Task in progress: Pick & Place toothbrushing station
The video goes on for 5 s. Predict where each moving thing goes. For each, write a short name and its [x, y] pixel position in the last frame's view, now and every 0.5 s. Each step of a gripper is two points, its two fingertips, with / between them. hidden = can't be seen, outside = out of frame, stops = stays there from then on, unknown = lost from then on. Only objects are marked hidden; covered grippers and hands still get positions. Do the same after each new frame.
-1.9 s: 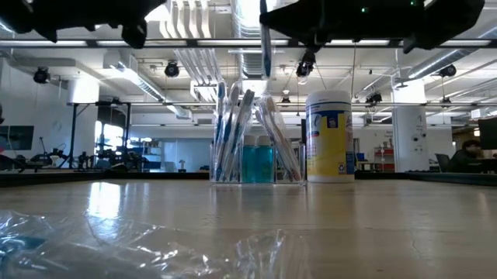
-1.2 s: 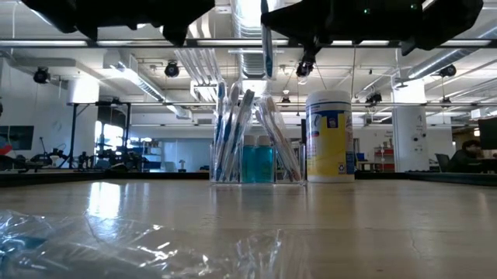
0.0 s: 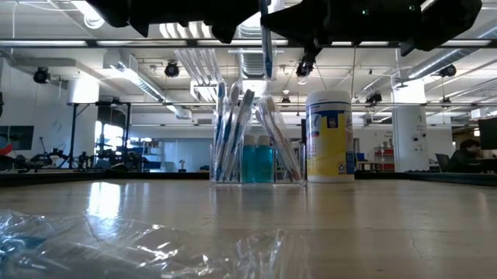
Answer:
wrapped blue toothbrush: [266, 28] [265, 28] [240, 27] [178, 24] [134, 28] [118, 30] [114, 50] [113, 74] [116, 81] [131, 33] [191, 61]
robot's left gripper: [263, 0]/outside outside [255, 0]/outside outside [136, 13]/[134, 11] [121, 20]/[120, 19] [114, 36]/[113, 35] [116, 58]/[115, 57] [118, 70]/[117, 69] [136, 28]/[136, 27] [199, 57]/[200, 56]
robot's right gripper: [260, 21]/[260, 22] [260, 19]/[260, 20] [260, 17]/[261, 25] [276, 9]/[275, 18] [330, 5]/[329, 6] [375, 10]/[375, 10] [378, 21]/[378, 21] [378, 35]/[378, 35] [378, 35]/[378, 35] [379, 30]/[379, 30] [380, 26]/[380, 26]

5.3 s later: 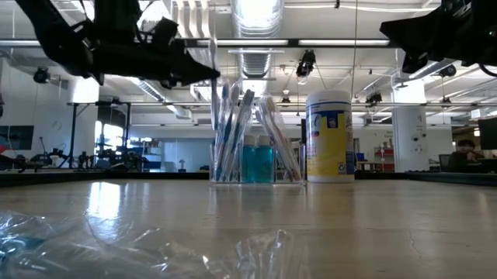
wrapped blue toothbrush: [214, 80] [223, 108] [224, 127] [221, 133] stops
robot's left gripper: [216, 69]/[216, 69] [228, 92]/[228, 92] [228, 115]/[229, 115] [223, 123]/[224, 125] [217, 109]/[220, 111] [174, 62]/[169, 57] [121, 34]/[120, 33] [121, 70]/[121, 70] [121, 70]/[121, 69] [122, 75]/[122, 75] [123, 76]/[123, 75]
robot's right gripper: [380, 27]/[380, 27] [380, 27]/[380, 27] [380, 27]/[380, 27] [380, 27]/[380, 27] [379, 30]/[379, 30] [379, 31]/[379, 31] [378, 31]/[378, 31] [375, 37]/[375, 37] [376, 35]/[375, 35] [336, 29]/[336, 29] [262, 20]/[262, 20]

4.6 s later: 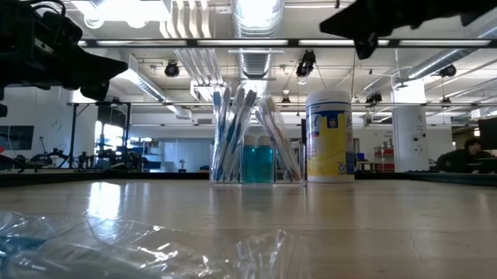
wrapped blue toothbrush: [85, 250] [85, 250] [85, 250] [85, 250] [85, 250] [88, 253] [119, 219] [122, 115] [187, 68] [271, 40] [354, 12]
robot's left gripper: [122, 75]/[122, 74] [124, 76]/[124, 76] [125, 79]/[124, 78] [125, 80]/[124, 79] [125, 81]/[124, 80] [125, 81]/[124, 80] [126, 89]/[126, 89] [127, 88]/[126, 87] [127, 90]/[126, 90] stops
robot's right gripper: [321, 28]/[321, 28] [246, 22]/[246, 22] [87, 20]/[114, 49] outside/[83, 122] [1, 150]/[109, 181] outside/[122, 267] [160, 249]/[188, 233] [175, 164]/[176, 163] outside outside [348, 8]/[347, 8]

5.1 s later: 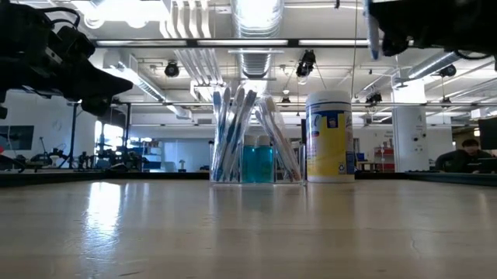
wrapped blue toothbrush: [371, 6] [384, 17] [381, 22] [367, 21] [343, 14] [320, 24] [307, 24] [305, 25] [302, 27] [286, 24] [212, 15]
robot's left gripper: [127, 92]/[126, 92] [130, 84]/[130, 83] [136, 74]/[136, 74] [169, 24]/[167, 20] [239, 11]/outside [278, 8]/outside [290, 11]/outside [293, 7]/outside outside outside outside
robot's right gripper: [363, 9]/[362, 10] [379, 21]/[378, 22] [380, 25]/[379, 26] [364, 23]/[363, 24] [340, 17]/[339, 19] [317, 27]/[316, 28] [303, 29]/[303, 30] [299, 25]/[299, 26] [299, 24]/[299, 25] [304, 13]/[300, 23] [346, 3]/[339, 15]

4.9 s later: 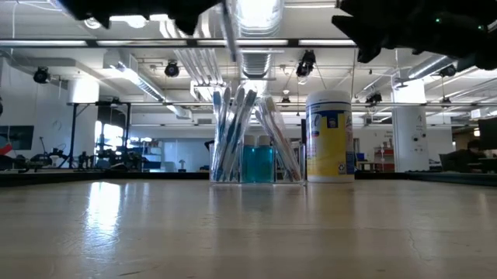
wrapped blue toothbrush: [226, 10] [157, 36] [137, 36] [135, 43] [145, 52] [181, 78] [213, 94] [220, 122] [221, 133] stops
robot's left gripper: outside [153, 17]/[152, 16] [134, 26]/[133, 25] [133, 46]/[132, 45] [145, 45]/[144, 44] [182, 71]/[182, 71] [215, 82]/[215, 82] [223, 116]/[223, 116] [222, 129]/[222, 129] [219, 131]/[222, 130] [216, 112]/[219, 108]
robot's right gripper: [336, 5]/[328, 18] [361, 23]/[361, 24] [376, 29]/[376, 29] stops

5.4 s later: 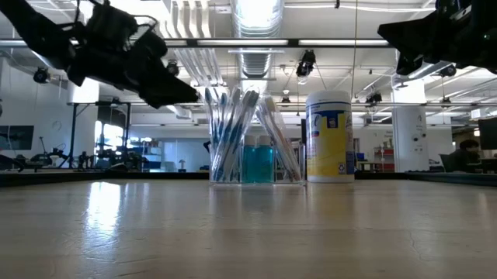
robot's left gripper: [195, 93]/[193, 88] [162, 60]/[155, 56] [135, 49]/[135, 49] [122, 59]/[122, 59] [118, 67]/[118, 67] [118, 66]/[118, 66] [119, 70]/[119, 69] stops
robot's right gripper: [377, 30]/[377, 30] [375, 41]/[375, 41] [384, 41]/[384, 41] [389, 56]/[389, 56] [389, 57]/[389, 57] [388, 58]/[388, 58] [385, 63]/[385, 63] stops

